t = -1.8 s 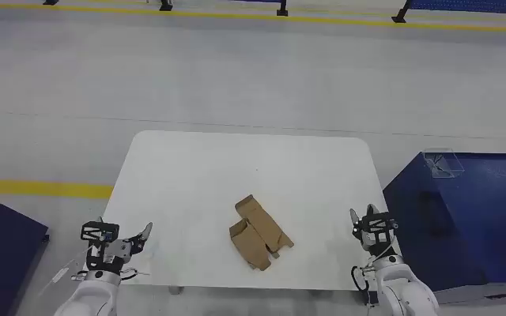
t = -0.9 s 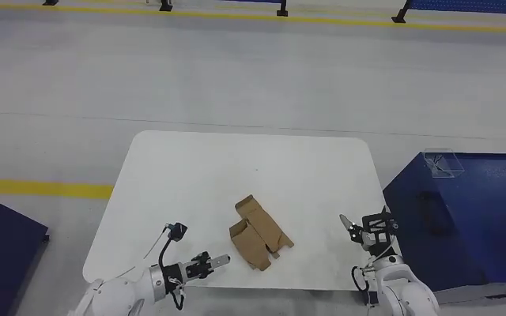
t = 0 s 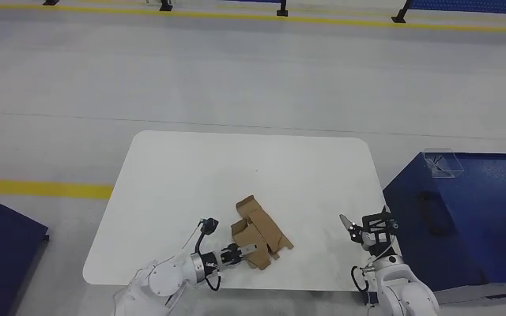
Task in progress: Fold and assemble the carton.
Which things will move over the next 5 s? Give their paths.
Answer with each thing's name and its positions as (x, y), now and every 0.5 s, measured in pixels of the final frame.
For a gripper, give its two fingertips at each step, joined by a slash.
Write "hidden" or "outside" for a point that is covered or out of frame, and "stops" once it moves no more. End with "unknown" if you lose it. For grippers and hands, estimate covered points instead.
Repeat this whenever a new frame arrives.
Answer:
brown cardboard carton: (260, 232) (265, 229) (267, 232) (280, 244) (287, 247) (289, 249) (290, 250) (290, 229) (280, 213) (286, 200) (306, 188)
robot's left gripper: (239, 252)/(256, 247) (251, 239)/(253, 238) (249, 237)/(249, 237) (256, 254)/(256, 254) (267, 257)/(267, 257) (263, 256)/(263, 256) (265, 257)/(264, 257) (226, 243)/(215, 238) stops
robot's right gripper: (338, 217)/(384, 208) (338, 217)/(384, 208) (338, 217)/(384, 208) (342, 228)/(353, 215) (304, 241)/(304, 237) (306, 237)/(305, 237) (299, 243)/(299, 243) (300, 237)/(300, 237) (302, 215)/(301, 214) (324, 234)/(323, 234) (297, 190)/(297, 190)

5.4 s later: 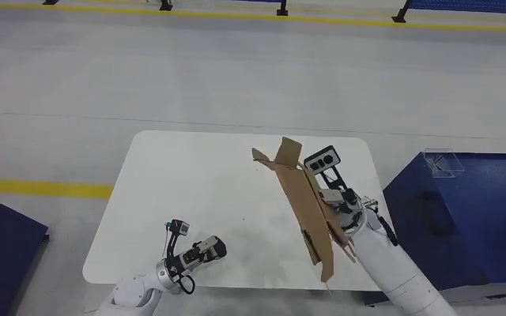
brown cardboard carton: (310, 207) (311, 172) (399, 122) (326, 180) (325, 209) (305, 186) (283, 194) (263, 212) (254, 228) (245, 245) (260, 252)
robot's left gripper: (226, 244)/(215, 238) (226, 244)/(215, 238) (226, 244)/(215, 238) (226, 244)/(215, 238) (226, 244)/(215, 238) (226, 244)/(215, 238) (226, 244)/(215, 238) (205, 225)/(175, 224) (229, 250)/(212, 250) (227, 247)/(227, 247) (242, 263)/(242, 263)
robot's right gripper: (320, 194)/(319, 195) (329, 183)/(329, 182) (384, 151)/(384, 150) (330, 196)/(330, 195) (321, 207)/(321, 207) (319, 200)/(318, 199) (318, 193)/(317, 193) (278, 208)/(278, 208) (255, 244)/(255, 244) (260, 243)/(261, 243) (291, 204)/(275, 231)

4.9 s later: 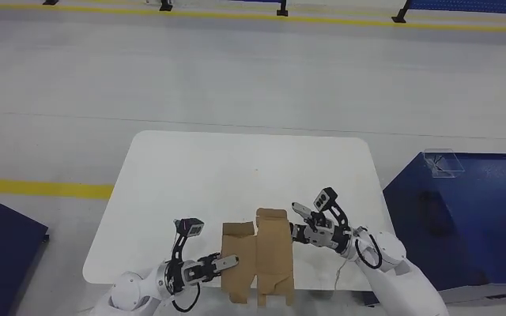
brown cardboard carton: (258, 256) (267, 238) (273, 225) (269, 237) (271, 240) (281, 223) (284, 224) (294, 227) (289, 229) (280, 239) (271, 240)
robot's left gripper: (239, 258)/(239, 258) (241, 262)/(241, 262) (231, 241)/(213, 251) (247, 261)/(224, 283) (261, 280)/(239, 306) (247, 263)/(223, 286) (229, 235)/(225, 283) (228, 233)/(254, 291) (223, 236)/(262, 273) (223, 234)/(267, 265) (242, 237)/(265, 253)
robot's right gripper: (295, 203)/(278, 231) (275, 219)/(275, 220) (286, 200)/(286, 201) (278, 205)/(278, 205) (262, 220)/(262, 220) (293, 195)/(293, 195) (291, 192)/(290, 192) (286, 197)/(286, 197) (275, 205)/(275, 206) (268, 212)/(268, 212) (266, 216)/(266, 217)

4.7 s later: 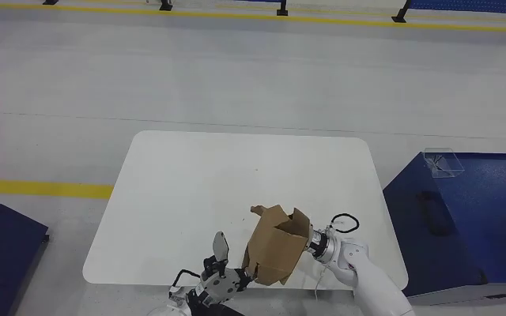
brown cardboard carton: (277, 244) (266, 238) (256, 231) (249, 226) (242, 221) (249, 219) (262, 226) (276, 243) (286, 260) (288, 258) (288, 252)
robot's left gripper: (227, 233)/(269, 263) (253, 243)/(254, 244) (242, 228)/(242, 229) (233, 221)/(233, 221) (225, 209)/(225, 209) (232, 215)/(232, 215) (259, 235)/(259, 234) (263, 254)/(263, 253) (268, 261)/(268, 261) stops
robot's right gripper: (266, 215)/(266, 216) (264, 218)/(264, 219) (304, 178)/(278, 216) (333, 167)/(297, 207) (350, 183)/(304, 219) (353, 180)/(307, 215) (368, 175)/(319, 211) (367, 173)/(319, 211) (356, 210)/(311, 255) (338, 217)/(299, 263) (300, 235)/(292, 247)

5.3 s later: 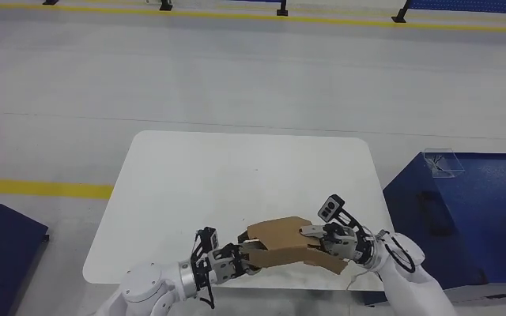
brown cardboard carton: (288, 243) (289, 227) (290, 237) (287, 253) (285, 256) (288, 252) (293, 239) (295, 236) (298, 246) (305, 242) (315, 239)
robot's left gripper: (262, 257)/(261, 242) (252, 264)/(248, 225) (223, 213)/(206, 203) (252, 234)/(259, 249) (266, 244)/(267, 272) (259, 235)/(263, 264) (250, 226)/(245, 268) (269, 256)/(275, 314) (273, 243)/(285, 271) (279, 245)/(285, 283) (251, 243)/(264, 268)
robot's right gripper: (299, 230)/(298, 231) (305, 222)/(304, 223) (301, 239)/(301, 239) (300, 259)/(300, 259) (296, 267)/(296, 267) (300, 260)/(299, 260) (308, 238)/(308, 238) (314, 227)/(313, 228) (315, 247)/(315, 247) (316, 236)/(315, 236) (330, 220)/(330, 220)

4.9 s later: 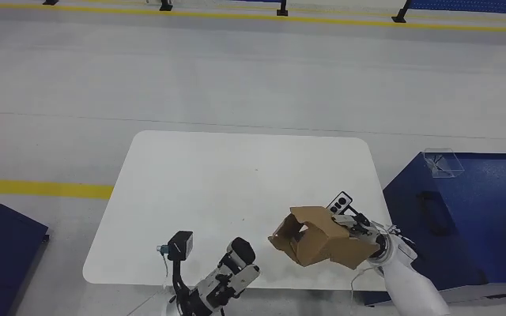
brown cardboard carton: (316, 237) (311, 247) (306, 245) (302, 242) (300, 247) (299, 247) (299, 245) (299, 243) (299, 242) (299, 222) (293, 199)
robot's left gripper: (251, 242)/(255, 271) (254, 239)/(276, 255) (256, 240)/(280, 251) (247, 230)/(266, 240) (252, 234)/(277, 246) (230, 221)/(242, 241) (243, 233)/(265, 247) (249, 238)/(280, 254) (240, 229)/(266, 247) (227, 227)/(243, 241) (227, 227)/(243, 241)
robot's right gripper: (332, 218)/(332, 219) (329, 227)/(328, 228) (323, 236)/(323, 237) (308, 234)/(307, 234) (307, 239)/(307, 239) (312, 224)/(312, 224) (308, 229)/(308, 230) (301, 240)/(301, 241) (308, 228)/(308, 229) (306, 221)/(306, 221) (299, 188)/(298, 188)

